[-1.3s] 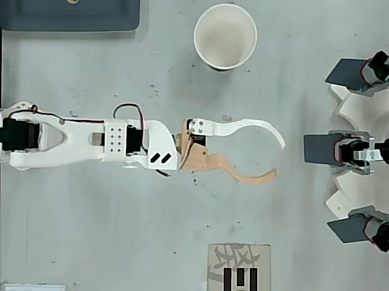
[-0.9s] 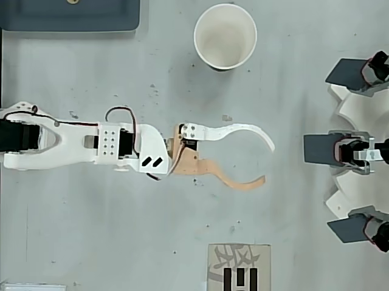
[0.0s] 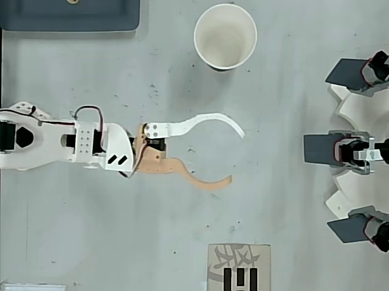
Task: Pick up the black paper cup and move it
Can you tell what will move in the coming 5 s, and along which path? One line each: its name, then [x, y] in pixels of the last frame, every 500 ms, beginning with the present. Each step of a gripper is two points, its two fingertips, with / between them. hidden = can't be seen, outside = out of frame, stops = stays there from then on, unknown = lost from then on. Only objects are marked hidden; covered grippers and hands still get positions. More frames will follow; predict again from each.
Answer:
gripper: [218, 156]/[219, 142] [196, 154]/[197, 120] [179, 134]/[175, 87] [175, 101]/[163, 54] [196, 88]/[182, 42] [216, 70]/[200, 24] [227, 60]/[210, 15] [233, 48]/[214, 5] [232, 45]/[215, 7] [233, 45]/[223, 23] [233, 45]/[229, 35]

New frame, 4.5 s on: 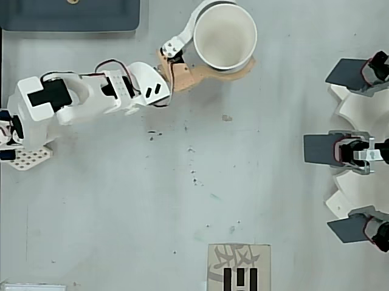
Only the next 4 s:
black paper cup with white interior: [226, 38] [229, 41] [227, 41] [219, 60] [208, 82] [196, 105] [186, 131] [202, 142] [225, 150]
gripper: [233, 45]/[223, 23] [233, 45]/[229, 35] [232, 44]/[229, 36] [224, 60]/[221, 52] [214, 83]/[212, 74] [203, 107]/[201, 98] [192, 137]/[192, 128] [195, 150]/[195, 141] [226, 153]/[227, 144]

